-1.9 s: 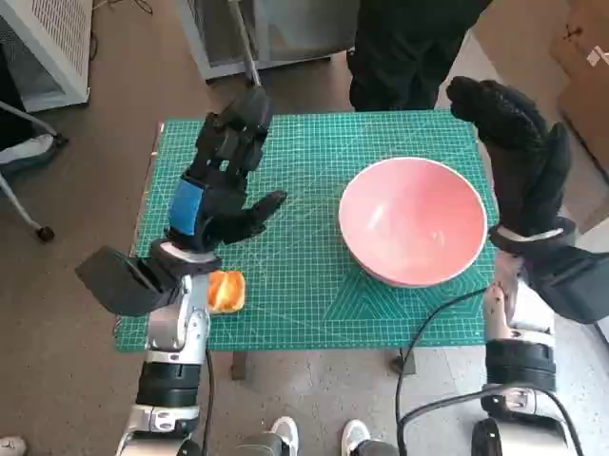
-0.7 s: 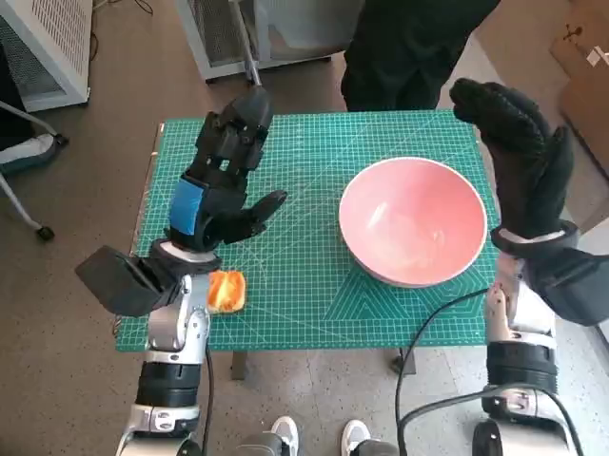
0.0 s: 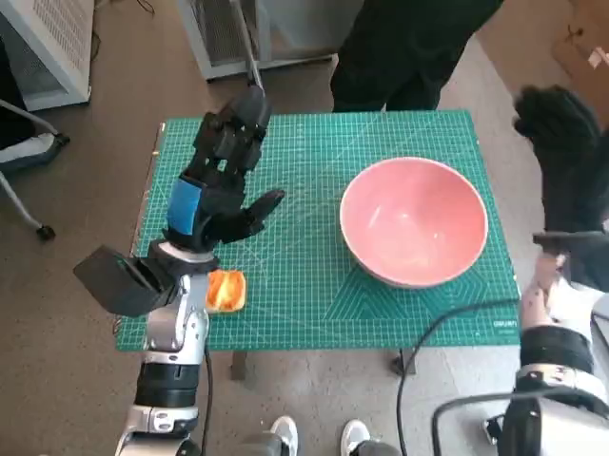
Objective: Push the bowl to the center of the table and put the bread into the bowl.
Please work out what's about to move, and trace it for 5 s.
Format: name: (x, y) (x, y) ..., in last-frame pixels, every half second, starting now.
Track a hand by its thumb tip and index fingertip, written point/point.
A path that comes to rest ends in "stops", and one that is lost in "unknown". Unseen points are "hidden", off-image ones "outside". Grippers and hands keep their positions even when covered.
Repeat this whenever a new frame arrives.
pink bowl: (413, 222) (413, 222) (413, 222) (394, 227) (363, 233) (348, 236) stops
left robot hand: (282, 193)/(257, 89) (281, 192)/(257, 90) (280, 192)/(257, 90) (277, 192)/(253, 92) (275, 191)/(249, 93) (273, 190)/(247, 94) (273, 192)/(246, 96) (253, 200)/(223, 98) (222, 238)/(214, 134) (203, 280)/(217, 180) (198, 308)/(226, 227)
right robot hand: (607, 135)/(529, 92) (597, 141)/(543, 127) (542, 165)/(499, 162) (500, 172)/(462, 172) (465, 154)/(425, 155) (442, 144)/(405, 146) (452, 133)/(411, 135) (574, 92)/(482, 58) (606, 108)/(493, 56) (605, 126)/(485, 68) (597, 123)/(477, 66)

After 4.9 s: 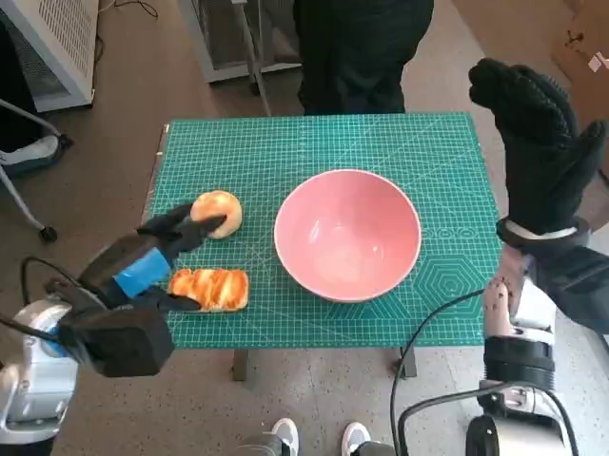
long ridged bread: (208, 291) (208, 291) (211, 286) (215, 280) (245, 253) (310, 221) (346, 220) (330, 222) (334, 234) (342, 246) (342, 246)
left robot hand: (199, 306)/(225, 219) (193, 316)/(232, 256) (200, 312)/(235, 258) (206, 306)/(239, 258) (227, 276)/(273, 224) (284, 238)/(344, 189) (327, 236)/(385, 192) (323, 242)/(377, 187) (315, 237)/(371, 168) (293, 223)/(344, 139) (232, 205)/(265, 116)
right robot hand: (599, 123)/(479, 66) (592, 123)/(473, 66) (597, 130)/(477, 71) (602, 136)/(482, 74) (607, 133)/(487, 69) (606, 133)/(485, 73) (607, 143)/(489, 77) (607, 155)/(504, 77) (607, 152)/(500, 79) (607, 145)/(492, 81) (606, 142)/(489, 80)

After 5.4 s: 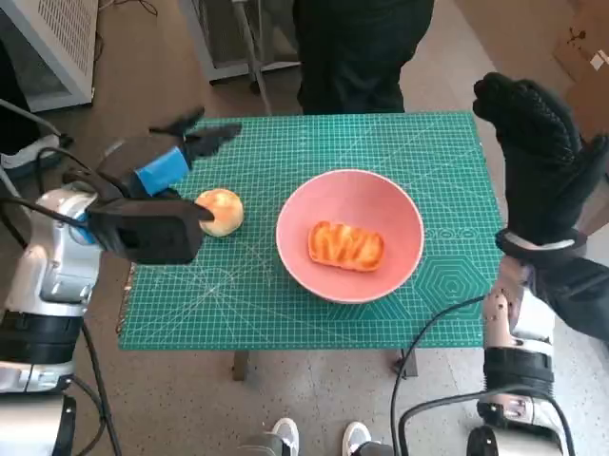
round bread bun: (216, 214) (216, 214) (216, 214) (216, 211) (221, 189) (267, 169) (311, 172) (338, 206) (358, 222) (364, 217) (364, 217)
left robot hand: (212, 217)/(240, 128) (200, 226)/(235, 168) (211, 231)/(238, 187) (215, 233)/(240, 191) (217, 211)/(246, 171) (258, 193)/(293, 151) (299, 197)/(340, 150) (324, 230)/(374, 179) (341, 246)/(391, 183) (333, 222)/(361, 125) (295, 181)/(286, 46)
right robot hand: (602, 138)/(484, 80) (596, 136)/(479, 79) (602, 132)/(482, 75) (607, 135)/(490, 74) (607, 151)/(500, 76) (607, 155)/(500, 76) (607, 157)/(498, 78) (607, 158)/(496, 84) (607, 158)/(496, 85) (607, 153)/(497, 78) (607, 127)/(488, 62)

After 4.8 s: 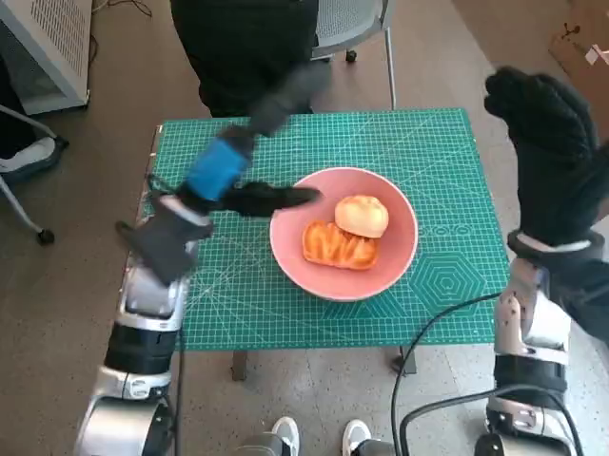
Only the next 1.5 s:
left robot hand: (318, 194)/(323, 69) (270, 169)/(247, 26) (257, 169)/(238, 40) (260, 175)/(249, 54)
right robot hand: (607, 147)/(496, 74) (602, 103)/(477, 49) (586, 87)/(462, 42) (572, 87)/(451, 45)

